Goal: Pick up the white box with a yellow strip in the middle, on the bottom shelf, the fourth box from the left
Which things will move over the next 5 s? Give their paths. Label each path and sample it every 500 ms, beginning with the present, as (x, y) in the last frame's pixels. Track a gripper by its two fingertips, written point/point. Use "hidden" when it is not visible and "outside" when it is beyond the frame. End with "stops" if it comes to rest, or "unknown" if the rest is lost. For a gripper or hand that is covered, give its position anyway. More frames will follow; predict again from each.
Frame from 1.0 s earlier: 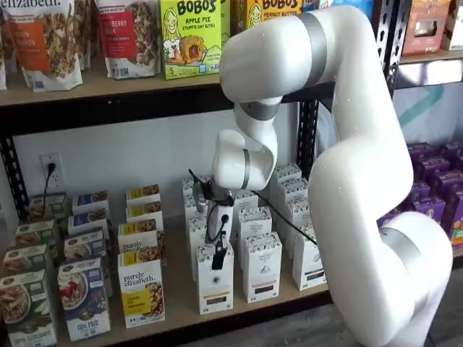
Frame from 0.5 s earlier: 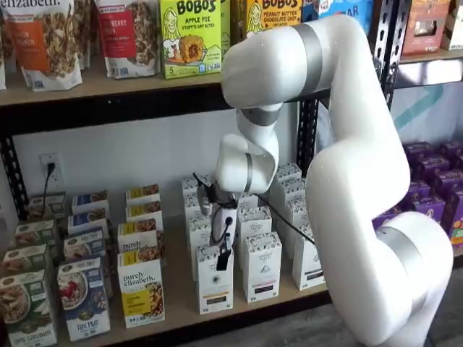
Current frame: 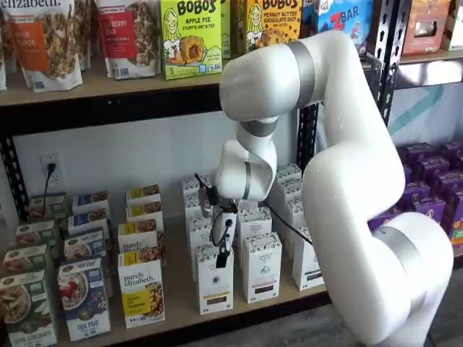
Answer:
white box with yellow strip: (215, 279) (215, 279) (215, 279) (215, 279) (215, 279) (215, 279) (215, 279) (215, 279) (215, 280) (216, 287) (216, 293)
gripper: (221, 265)/(215, 241) (220, 262)/(214, 240) (219, 265)/(213, 244) (219, 269)/(213, 248) (221, 269)/(215, 248) (222, 267)/(216, 250) (222, 268)/(217, 251) (221, 268)/(216, 253) (220, 268)/(216, 256) (220, 272)/(216, 260) (222, 278)/(218, 266)

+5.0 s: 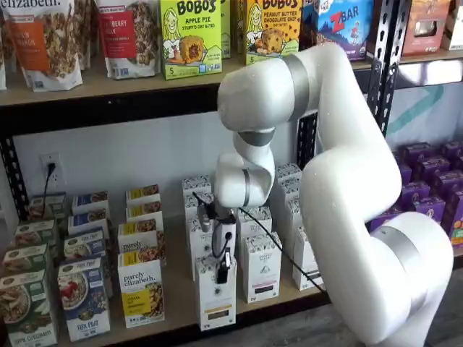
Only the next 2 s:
white box with yellow strip: (216, 293) (224, 297) (234, 297) (240, 298) (241, 292)
gripper: (222, 278)/(218, 266) (229, 283)/(224, 270) (241, 284)/(235, 270) (249, 284)/(243, 269) (250, 277)/(244, 261)

